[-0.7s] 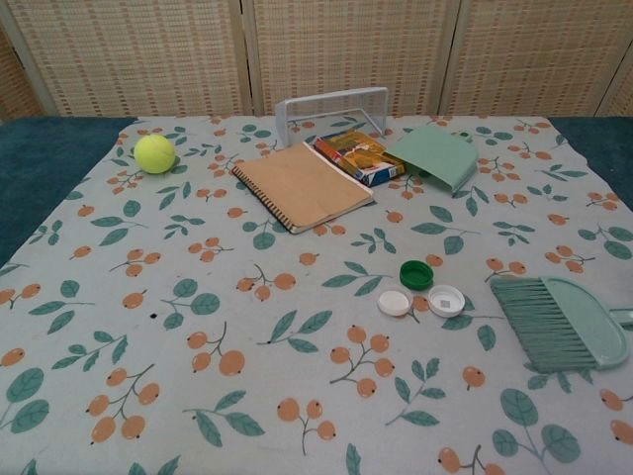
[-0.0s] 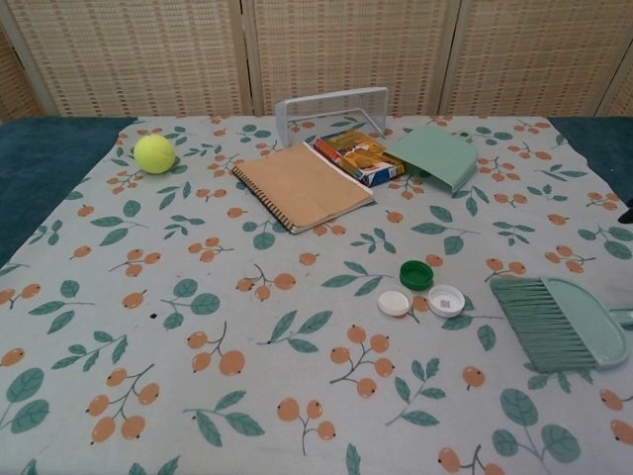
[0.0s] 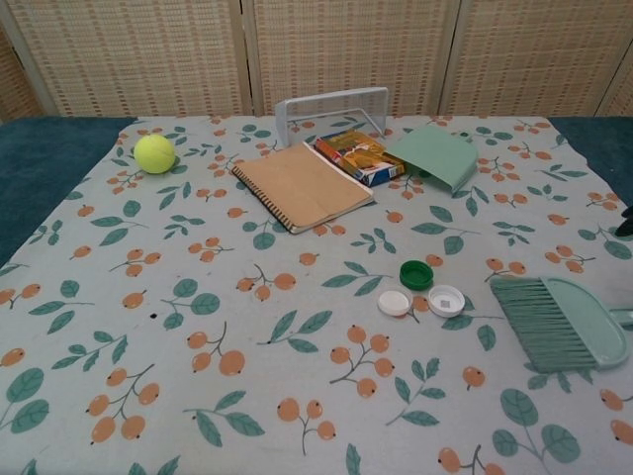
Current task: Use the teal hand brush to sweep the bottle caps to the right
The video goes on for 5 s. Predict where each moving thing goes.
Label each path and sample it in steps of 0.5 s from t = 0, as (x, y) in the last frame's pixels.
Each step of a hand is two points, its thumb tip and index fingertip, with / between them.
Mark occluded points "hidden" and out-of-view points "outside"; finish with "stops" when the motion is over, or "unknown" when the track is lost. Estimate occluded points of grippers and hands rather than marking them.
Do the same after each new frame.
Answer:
teal hand brush: (568, 323) (568, 323) (571, 323) (576, 325) (569, 308) (540, 279) (456, 275) (424, 278) (429, 277) (500, 262) (561, 231)
deep white bottle cap: (446, 301) (446, 301) (446, 301) (446, 301) (446, 301) (446, 301) hidden hidden hidden hidden (496, 309)
five-fingered robot hand: (622, 215)/(616, 235) (615, 230)/(618, 289) (615, 240)/(622, 302) (618, 247)/(626, 306) (629, 219)/(623, 291) (591, 148)/(595, 243) (463, 117)/(499, 212) (414, 129)/(453, 215) (412, 143)/(445, 219) (478, 139)/(511, 211) (525, 114)/(562, 188)

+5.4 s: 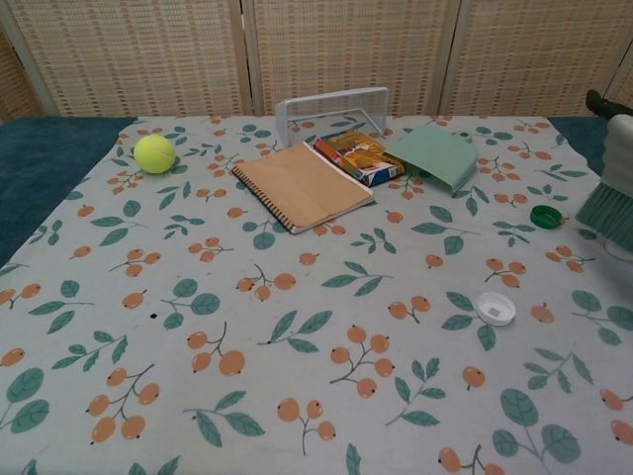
teal hand brush: (629, 207) (596, 193) (519, 222) (491, 273) (524, 277) (563, 256) (602, 230) (569, 233) (489, 255) (510, 314) (516, 319)
deep white bottle cap: (496, 309) (496, 309) (496, 309) hidden hidden hidden hidden hidden (603, 251) hidden (603, 251)
five-fingered robot hand: (589, 95)/(627, 168) (585, 51)/(608, 142) (521, 48)/(547, 157) (482, 107)/(515, 207) (503, 130)/(540, 219) (537, 122)/(576, 204) (585, 99)/(616, 183) (583, 95)/(597, 185) (542, 104)/(538, 201) (557, 181)/(561, 271) (589, 206)/(631, 245)

